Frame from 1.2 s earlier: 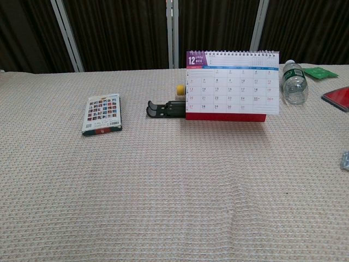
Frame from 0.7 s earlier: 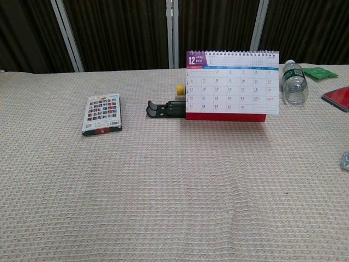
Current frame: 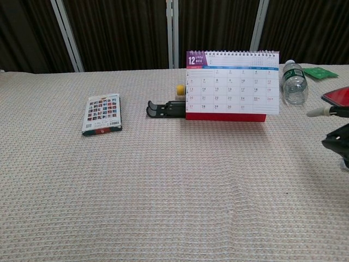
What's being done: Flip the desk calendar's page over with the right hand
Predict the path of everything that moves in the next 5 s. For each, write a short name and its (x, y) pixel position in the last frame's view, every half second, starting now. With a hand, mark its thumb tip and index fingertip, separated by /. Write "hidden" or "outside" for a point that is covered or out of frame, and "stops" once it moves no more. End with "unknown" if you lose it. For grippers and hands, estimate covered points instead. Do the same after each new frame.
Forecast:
white desk calendar page: (233, 83) (233, 83) (231, 66) (229, 31) (234, 21) (233, 26) (232, 31) (231, 33) (228, 42) hidden hidden
right robot hand: (348, 166)/(307, 114) (324, 148)/(294, 106) (300, 142)/(269, 100) (277, 107)/(243, 67) (259, 55)/(241, 22) (258, 60)/(249, 29) (272, 80)/(260, 40) (277, 88)/(261, 48) (274, 91)/(258, 50) (301, 89)/(282, 38) (334, 82)/(312, 19)

